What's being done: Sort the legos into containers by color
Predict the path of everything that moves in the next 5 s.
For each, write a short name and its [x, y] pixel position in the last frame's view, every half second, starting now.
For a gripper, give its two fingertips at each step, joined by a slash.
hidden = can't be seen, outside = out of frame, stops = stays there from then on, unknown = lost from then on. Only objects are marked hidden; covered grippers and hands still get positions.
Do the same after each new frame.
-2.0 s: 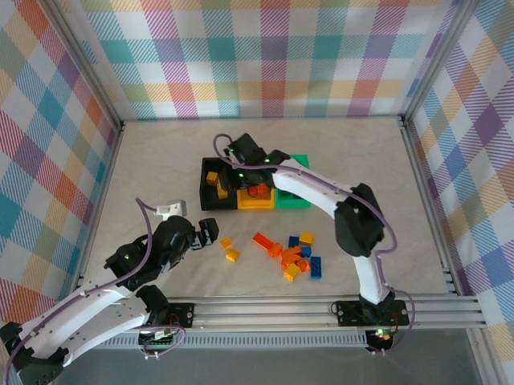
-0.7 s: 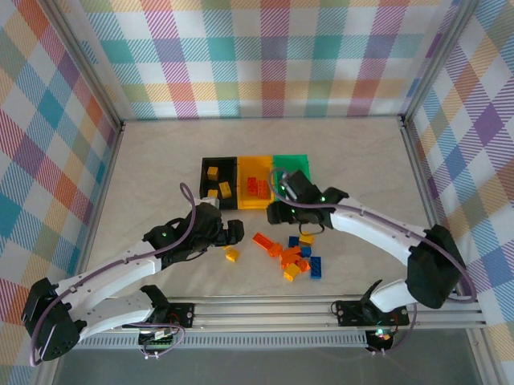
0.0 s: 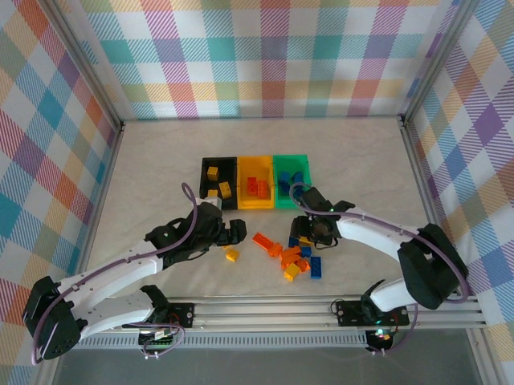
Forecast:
yellow lego brick: [306, 238] [313, 242] hidden hidden [218, 184] stops
small blue lego brick: [294, 242] [294, 243] [294, 243] [294, 243] [294, 243] [294, 243] [294, 243] hidden hidden [288, 184] [288, 183]
robot's left gripper: [213, 229]/[241, 226] [212, 231]/[239, 228] [203, 228]/[230, 224] [191, 232]/[218, 226] [191, 233]/[219, 228] [196, 231]/[223, 226] [200, 232]/[227, 226] [199, 234]/[226, 228] [200, 234]/[226, 229] [203, 237]/[229, 231] [230, 230]/[255, 230]
robot's right gripper: [297, 233]/[316, 237] [309, 237]/[319, 240] [278, 210]/[288, 211] [221, 180]/[230, 179] [218, 180]/[235, 178] [268, 213]/[287, 212] [287, 236]/[307, 237] [287, 243]/[300, 243] [287, 223]/[296, 223] [283, 175]/[295, 177] [289, 176]/[308, 180]

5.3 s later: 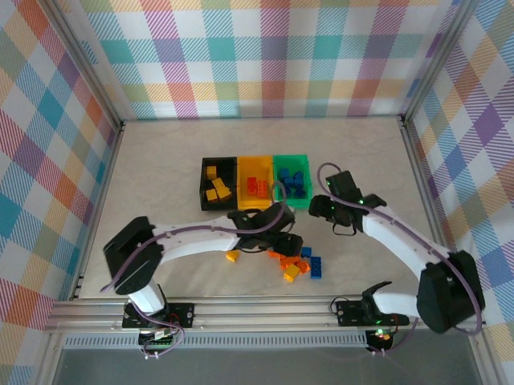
small blue lego brick: [306, 252] hidden hidden hidden hidden hidden hidden [300, 191] [300, 191] hidden [300, 191]
long blue lego brick: [316, 267] [316, 268] [319, 271] [320, 272] [320, 272] [320, 272] [320, 272] [320, 272] [321, 273] [303, 218] [291, 183]
robot's left gripper: [276, 238]/[296, 245] [290, 243]/[309, 255] [297, 247]/[311, 257] [302, 248]/[310, 253] [288, 199]/[297, 201] [288, 175]/[303, 176] [274, 179]/[302, 181] [242, 213]/[270, 213] [233, 215]/[260, 215] [224, 218]/[251, 218] [214, 227]/[241, 225]
robot's right gripper: [314, 208]/[332, 213] [328, 208]/[346, 215] [333, 207]/[350, 215] [333, 208]/[351, 216] [333, 208]/[350, 217] [331, 209]/[349, 217] [323, 226]/[338, 235] [313, 263]/[331, 270] [315, 268]/[328, 272] [300, 214]/[309, 215] [281, 169]/[298, 170]

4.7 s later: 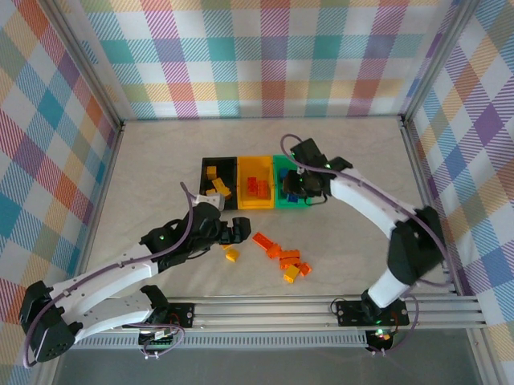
long blue lego brick: [293, 192] [290, 177] [288, 173] [288, 172] [288, 172] hidden hidden hidden [288, 172] stops
small orange lego brick: [274, 251] [274, 251] [274, 251] hidden hidden hidden hidden [251, 180] stops
long orange lego brick: [263, 241] [263, 241] [263, 241] [263, 241] [263, 241] [263, 241] [263, 241] [263, 241] hidden [263, 241] [246, 223]
robot's left gripper: [219, 224]/[246, 223] [213, 228]/[240, 227] [210, 229]/[237, 226] [208, 229]/[234, 225] [207, 231]/[234, 227] [207, 231]/[233, 226] [208, 232]/[235, 229] [247, 240]/[272, 246] [282, 260]/[299, 271] [304, 281]/[318, 292] [272, 248]/[292, 256]
robot's right gripper: [289, 187]/[299, 188] [281, 166]/[299, 167] [271, 236]/[289, 231] [263, 255]/[281, 245] [266, 254]/[276, 248] [250, 195]/[261, 191] [241, 174]/[261, 170] [274, 186]/[295, 185] [301, 206]/[322, 208] [314, 202]/[334, 206] [313, 202]/[333, 206]

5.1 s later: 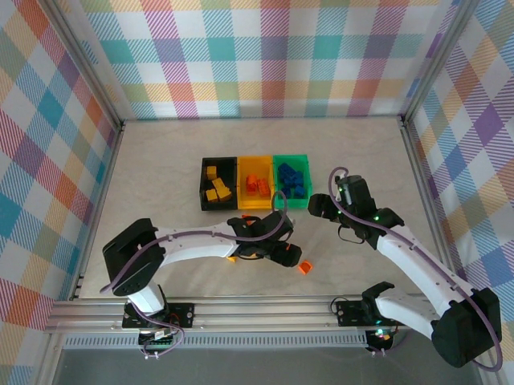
long orange lego brick: [287, 249] [287, 249] hidden hidden hidden hidden [257, 189] [257, 189] [257, 189] hidden [257, 189]
robot's left gripper: [273, 246]/[294, 255] [272, 243]/[297, 256] [276, 244]/[296, 257] [282, 242]/[296, 252] [250, 187]/[267, 190] [248, 175]/[271, 176] [244, 179]/[271, 177] [222, 211]/[248, 207] [214, 215]/[241, 211] [201, 228]/[228, 223] [205, 239]/[229, 235]
robot's right gripper: [313, 202]/[333, 207] [313, 203]/[334, 207] [315, 203]/[336, 207] [316, 203]/[336, 208] [316, 204]/[336, 209] [313, 211]/[332, 215] [294, 244]/[313, 244] [298, 272]/[314, 267] [295, 259]/[304, 257] [251, 184]/[261, 182] [246, 173]/[266, 171]

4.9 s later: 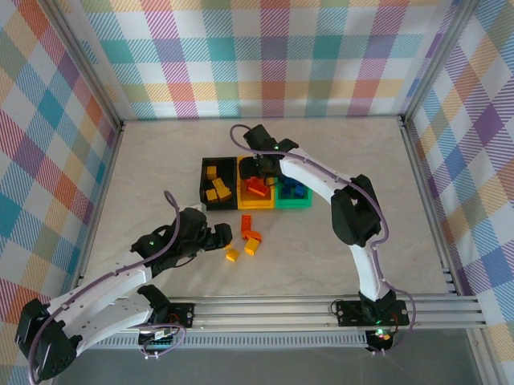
yellow lego brick: [251, 246] [251, 246] [251, 246] [251, 246] [251, 246] [251, 246] hidden hidden hidden [222, 178] [222, 178]
yellow lego brick: [232, 255] hidden hidden hidden hidden hidden [224, 194] [224, 194] [224, 194] [224, 194] hidden
robot's left gripper: [203, 236]/[227, 232] [223, 253]/[244, 257] [227, 252]/[240, 255] [221, 222]/[229, 221] [214, 179]/[222, 176] [214, 180]/[236, 175] [243, 240]/[265, 246] [244, 247]/[255, 250] [234, 216]/[242, 217] [215, 173]/[223, 171] [210, 170]/[236, 162]
robot's right gripper: [245, 173]/[265, 171] [263, 189]/[284, 188] [271, 196]/[291, 195] [274, 200]/[294, 200] [280, 204]/[301, 204] [285, 198]/[306, 200] [290, 202]/[310, 205] [291, 201]/[311, 204] [292, 202]/[312, 205] [291, 206]/[311, 209] [270, 224]/[290, 223]

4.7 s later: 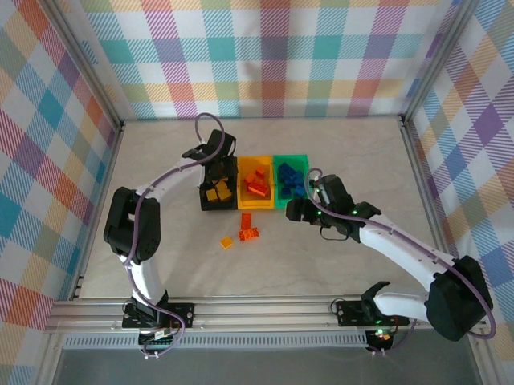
long orange lego brick: [249, 234] [249, 234] [249, 234] hidden hidden hidden [258, 184] [260, 176] stops
robot's left gripper: [214, 171]/[229, 167] [206, 176]/[232, 167] [194, 207]/[220, 197] [193, 212]/[218, 201] [191, 218]/[216, 207] [194, 230]/[218, 219] [207, 233]/[231, 226] [231, 228]/[256, 228] [241, 219]/[258, 220] [244, 224]/[253, 225] [253, 194]/[261, 194]
robot's right gripper: [289, 210]/[309, 212] [251, 229]/[271, 225] [233, 233]/[260, 225] [239, 236]/[258, 229] [243, 213]/[260, 209] [241, 170]/[261, 169] [245, 171]/[270, 170] [272, 199]/[297, 199] [281, 199]/[306, 200] [286, 195]/[311, 196] [291, 195]/[316, 198]

